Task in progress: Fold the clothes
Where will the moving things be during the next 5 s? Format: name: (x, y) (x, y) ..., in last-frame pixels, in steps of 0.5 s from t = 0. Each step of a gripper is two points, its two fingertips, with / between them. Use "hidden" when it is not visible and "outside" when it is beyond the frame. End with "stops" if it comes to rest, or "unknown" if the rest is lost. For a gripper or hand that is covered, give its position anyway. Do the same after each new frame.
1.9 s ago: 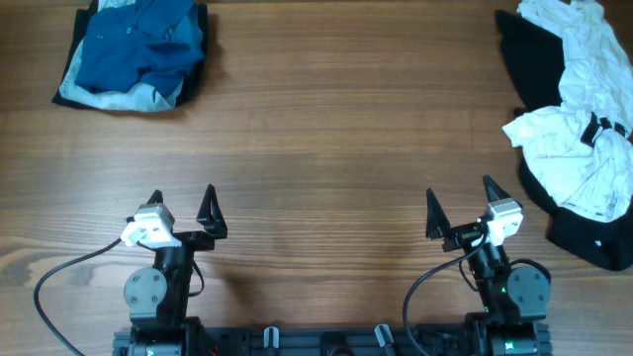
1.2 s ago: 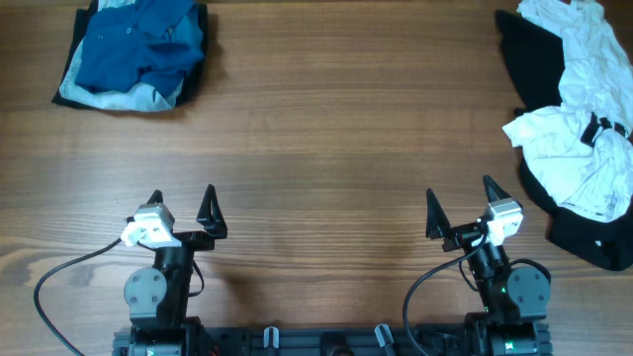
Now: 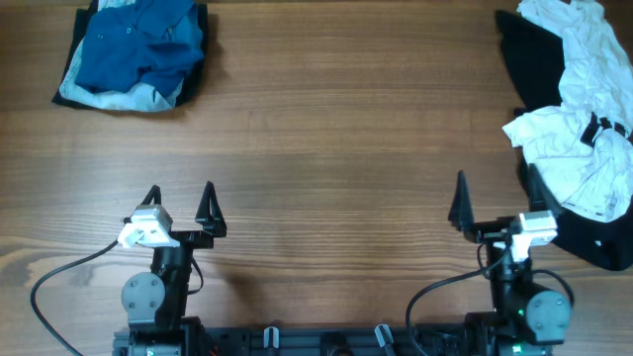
white Puma T-shirt: (582, 124) (582, 124) (582, 124) (582, 124) (582, 124) (584, 109) (546, 99) (524, 87) (429, 118) (391, 131) (391, 131)
black garment with white logo: (574, 148) (574, 148) (574, 148) (574, 148) (574, 148) (574, 143) (534, 144) (552, 129) (549, 131) stops
robot's left gripper: (157, 187)/(206, 183) (152, 161)/(206, 160) (184, 147)/(229, 142) (188, 148)/(232, 143) (188, 148)/(232, 143) (188, 139)/(231, 135) (186, 133)/(230, 128) (154, 128)/(199, 117) (132, 143)/(175, 125) (147, 144)/(188, 129) (186, 142)/(225, 132)
robot's right gripper: (466, 174)/(532, 167) (486, 63)/(566, 48) (449, 82)/(494, 74) (500, 119)/(530, 130) (520, 135)/(520, 135) (542, 83)/(542, 83) (491, 66)/(491, 66) (348, 72)/(348, 72) (249, 161)/(261, 149) (422, 76)/(474, 85) (522, 145)/(542, 168)

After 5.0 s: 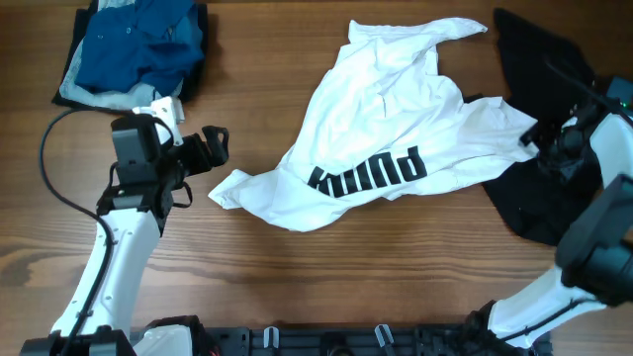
white Puma T-shirt: (391, 131) (396, 134) (400, 137) (400, 138) (401, 138) (401, 138) (398, 138) (383, 138) (376, 138) (373, 131) (360, 113)
black garment with white logo: (548, 133) (560, 133) (571, 133) (575, 137) (580, 140) (580, 140) (580, 141) (580, 143) (580, 147) stops
robot's left gripper: (186, 142)/(225, 132) (190, 142)/(231, 132) (189, 142)/(230, 132) (188, 140)/(229, 130) (212, 169)/(249, 163) (232, 207)/(265, 201) (255, 184)/(256, 184) (195, 164)/(195, 164) (190, 161)/(190, 161) (190, 162)/(190, 162) (131, 83)/(131, 83)
robot's right gripper: (522, 145)/(542, 168) (541, 150)/(558, 180) (590, 147)/(605, 188) (629, 149)/outside (547, 64)/(575, 95) (509, 105)/(543, 134) (502, 126)/(537, 154) (481, 166)/(508, 190) (442, 207)/(469, 228) (446, 216)/(447, 217) (550, 97)/(551, 97)

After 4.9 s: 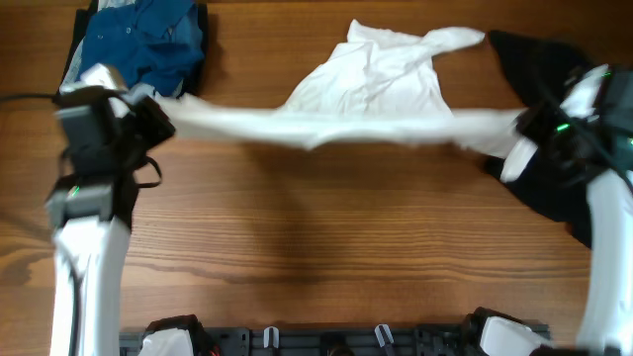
white Puma T-shirt: (364, 101) (343, 163) (333, 200) (359, 149) (352, 154) (344, 159) (338, 162) (338, 162) (338, 162) (338, 162) (354, 166)
robot's left gripper: (153, 105)/(153, 105) (31, 94)/(31, 94) outside (118, 7)/(118, 6) (213, 15)/(214, 15) (168, 9)/outside (169, 62)/(211, 44) (163, 108)/(209, 89) (157, 135)/(204, 116) (150, 130)/(196, 109) (149, 123)/(195, 103)
robot's right gripper: (523, 117)/(524, 117) outside outside outside (451, 29)/(452, 30) outside (429, 39)/(469, 57) (392, 103)/(433, 111) (403, 150)/(457, 156) (413, 215)/(452, 232) (423, 220)/(450, 234)

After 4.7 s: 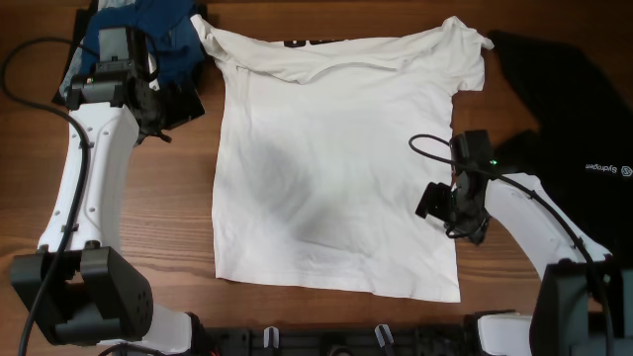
white Puma T-shirt: (338, 162) (365, 169) (391, 175) (411, 176) (427, 172) (426, 172) (374, 172) (338, 178) stops
robot's left gripper: (149, 127)/(196, 107) (149, 123)/(195, 103) (148, 117)/(195, 97) (177, 78)/(220, 64) (236, 91)/(274, 100) (254, 109)/(256, 109) (169, 133)/(169, 133) (112, 182)/(122, 175) (113, 176)/(138, 163) (176, 113)/(209, 105) (292, 68)/(326, 84)
robot's right gripper: (422, 213)/(456, 231) (430, 223)/(443, 230) (476, 211)/(476, 211) (570, 158)/(579, 172) (546, 134)/(575, 171) (508, 121)/(538, 147) (466, 113)/(498, 132) (441, 124)/(478, 142) (424, 152)/(451, 159) (396, 123)/(421, 126) (405, 126)/(437, 132)

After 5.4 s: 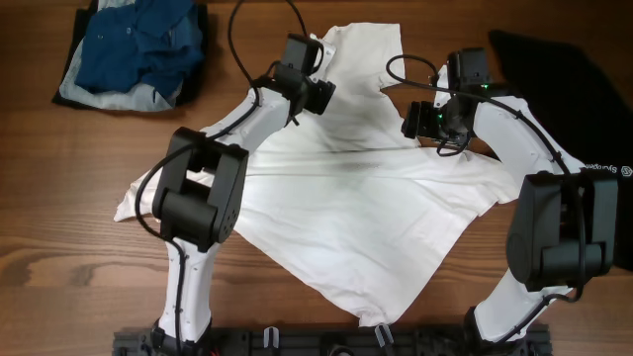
white Puma T-shirt: (336, 178) (336, 178) (326, 172) (316, 168) (316, 168) (332, 148) (360, 129) stops
robot's left gripper: (298, 74)/(326, 89) (302, 78)/(309, 82) (231, 35)/(234, 35) (165, 49)/(205, 53) (184, 63)/(233, 65) (194, 73)/(241, 73) (200, 75)/(247, 75) (167, 128)/(223, 123) (200, 141)/(243, 137) (261, 112)/(294, 124) (262, 121)/(275, 124)
robot's right gripper: (405, 127)/(438, 133) (404, 127)/(438, 133) (404, 127)/(438, 134) (415, 144)/(449, 152) (421, 144)/(450, 152) (436, 71)/(463, 81) (457, 44)/(495, 58) (490, 49)/(540, 73) (485, 148)/(535, 179) (470, 156)/(517, 185) (471, 155)/(517, 183)

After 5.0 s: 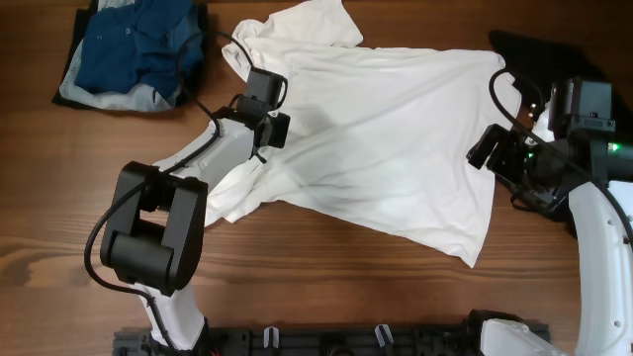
white Puma T-shirt: (360, 129) (359, 129) (350, 133) (350, 133) (350, 133) (350, 133) (350, 133) (350, 133) (346, 123) (348, 127) (350, 131)
robot's left gripper: (262, 121)/(275, 124) (228, 115)/(228, 115) (136, 146)/(181, 131) (160, 214)/(198, 180) (195, 237)/(215, 209) (214, 194)/(215, 193) (220, 192)/(220, 191) (221, 193)/(221, 193) (184, 167)/(184, 167) (176, 154)/(176, 154) (226, 108)/(226, 108)
robot's right gripper: (471, 155)/(517, 183) (471, 153)/(517, 182) (469, 164)/(516, 193) (473, 202)/(513, 238) (463, 211)/(500, 245) (455, 220)/(482, 251) (440, 244)/(458, 270) (454, 246)/(454, 246) (490, 211)/(490, 212) (500, 215)/(500, 215) (484, 198)/(484, 198)

